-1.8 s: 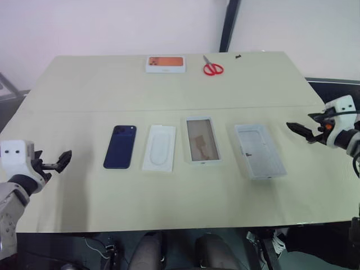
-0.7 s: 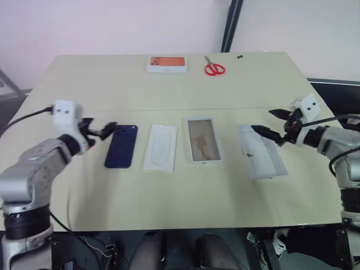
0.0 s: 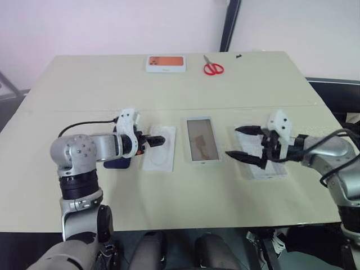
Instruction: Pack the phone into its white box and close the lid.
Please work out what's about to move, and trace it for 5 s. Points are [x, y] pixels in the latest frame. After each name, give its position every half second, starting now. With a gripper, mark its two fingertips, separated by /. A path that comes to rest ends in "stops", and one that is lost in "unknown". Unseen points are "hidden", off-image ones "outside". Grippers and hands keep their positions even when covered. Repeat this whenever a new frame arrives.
white insert tray: [160, 148] [165, 148] [157, 125] [183, 132] [208, 138] [204, 141] stops
left gripper: [165, 140]/[150, 140] [163, 145]/[157, 146] [151, 120]/[149, 123] [179, 121]/[172, 123] [207, 122]/[194, 123] [170, 105]/[153, 102] [156, 143]/[144, 131] [157, 158]/[145, 143] [159, 163]/[146, 149] [161, 164]/[149, 150] [164, 167]/[152, 152]
right gripper: [225, 152]/[235, 129] [219, 159]/[228, 136] [220, 159]/[228, 136] [221, 156]/[230, 132] [222, 152]/[232, 129] [220, 137]/[224, 129] [208, 133]/[209, 130] [201, 135]/[202, 133] [197, 138]/[197, 136] [201, 136]/[201, 133] [198, 134]/[198, 132]

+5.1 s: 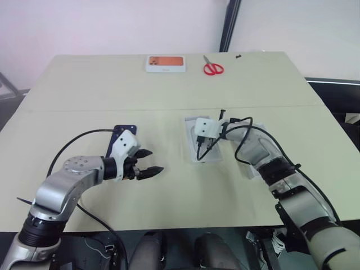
white insert tray: [202, 140] [203, 136] [202, 136] [202, 136] [202, 136] [206, 136] [204, 148] [196, 154] [190, 154] stops
white box base: [202, 140] [203, 137] [202, 137] [202, 137] [202, 137] [206, 137] [204, 149] [196, 156] [190, 155] stops
left gripper: [164, 168]/[153, 152] [166, 172]/[155, 156] [164, 169]/[154, 154] [164, 167]/[152, 151] [162, 168]/[151, 152] [162, 168]/[150, 152] [159, 167]/[148, 151] [158, 167]/[146, 152] [149, 161]/[136, 149] [115, 137]/[98, 138] [118, 140]/[103, 147]
right gripper: [197, 133]/[197, 131] [196, 130]/[196, 128] [206, 142]/[206, 140] [204, 143]/[205, 141] [207, 158]/[208, 150] [208, 159]/[209, 155] [209, 174]/[210, 172] [201, 181]/[201, 178] [191, 174]/[191, 168] [171, 142]/[171, 139] [148, 146]/[149, 144]

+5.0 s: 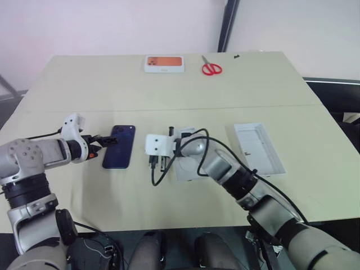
dark blue phone: [120, 147] [124, 146] [127, 143] [126, 143] [127, 139] [154, 140] [181, 141] [185, 144] [185, 147] [185, 151] [184, 153]
left gripper: [118, 140]/[103, 147] [127, 141]/[113, 148] [137, 142]/[123, 149] [130, 143]/[118, 148] [122, 138]/[120, 142] [149, 139]/[146, 142] [176, 140]/[173, 143] [173, 146]/[168, 146] [160, 154]/[152, 150] [148, 163]/[136, 154] [147, 170]/[136, 157]
right gripper: [148, 146]/[149, 144] [137, 151]/[137, 148] [137, 151]/[137, 148] [137, 152]/[137, 150] [139, 154]/[139, 152] [168, 147]/[169, 144] [197, 139]/[198, 137] [201, 133]/[201, 131] [196, 127]/[196, 125] [191, 121]/[192, 118] [185, 125]/[186, 123]

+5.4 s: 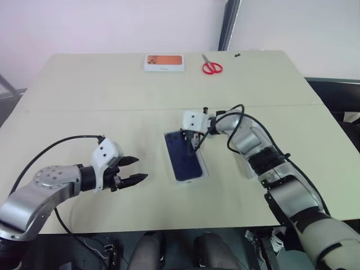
dark blue phone: [183, 155] [184, 156] [184, 156] [190, 155] [197, 153] [205, 152] [212, 154] [219, 156] stops
white insert tray: [185, 155] [186, 155] [186, 155] [191, 154] [198, 153] [206, 152] [213, 154] [220, 156] stops
white box base: [185, 156] [186, 156] [186, 156] [192, 155] [198, 154] [206, 153] [213, 155] [220, 157] stops
left gripper: [148, 175]/[139, 159] [144, 169]/[134, 154] [139, 152]/[134, 146] [154, 152]/[151, 149] [174, 158]/[172, 155] [189, 160]/[188, 158] [196, 163]/[195, 161] [204, 165]/[202, 163] [192, 163]/[191, 161] [184, 160]/[184, 158] [177, 156]/[176, 155]
right gripper: [180, 131]/[181, 129] [186, 143]/[186, 140] [197, 144]/[198, 142] [205, 149]/[206, 147] [213, 155]/[213, 153] [221, 161]/[221, 158] [229, 162]/[229, 160] [236, 164]/[236, 161] [237, 160]/[239, 159] [240, 158]/[243, 158] [244, 155]/[247, 157]

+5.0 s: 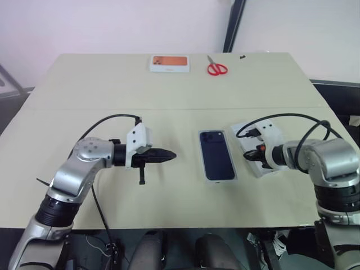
white box lid with blue phone picture: [259, 148] [211, 132] [169, 128] [185, 144] [205, 151] [210, 155] [211, 157] [214, 155] [219, 151] stops
left gripper: [177, 156]/[176, 155] [164, 146]/[163, 145] [158, 139]/[157, 137] [176, 145]/[175, 143] [199, 145]/[198, 143] [185, 150]/[184, 148] [184, 163]/[183, 161] [194, 154]/[192, 152] [203, 144]/[202, 141] [205, 142]/[204, 140] [202, 142]/[200, 141]
right gripper: [244, 155]/[247, 157] [202, 137]/[205, 139] [164, 123]/[167, 127] [190, 123]/[194, 128] [221, 121]/[224, 123] [232, 138]/[233, 137] [231, 150]/[232, 148] [231, 151]/[231, 148] [237, 150]/[237, 148] stops

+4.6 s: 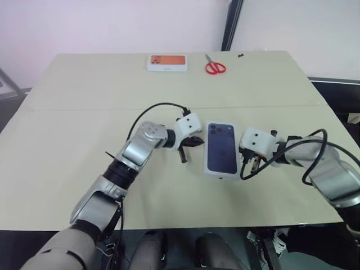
left gripper: [205, 142]/[204, 141] [201, 142]/[200, 141] [206, 137]/[205, 136] [205, 137]/[204, 136] [200, 135]/[199, 134] [202, 147]/[201, 145] [204, 148]/[203, 146] [206, 144]/[205, 142] [208, 145]/[207, 143] [214, 131]/[213, 129] [219, 139]/[218, 137]
right gripper: [238, 150]/[239, 147] [236, 150]/[237, 147] [239, 149]/[240, 147] [237, 149]/[238, 147] [246, 145]/[247, 143] [241, 146]/[242, 144] [238, 148]/[239, 145] [240, 148]/[241, 146] [241, 152]/[242, 149] [245, 152]/[246, 151] [232, 170]/[233, 167]

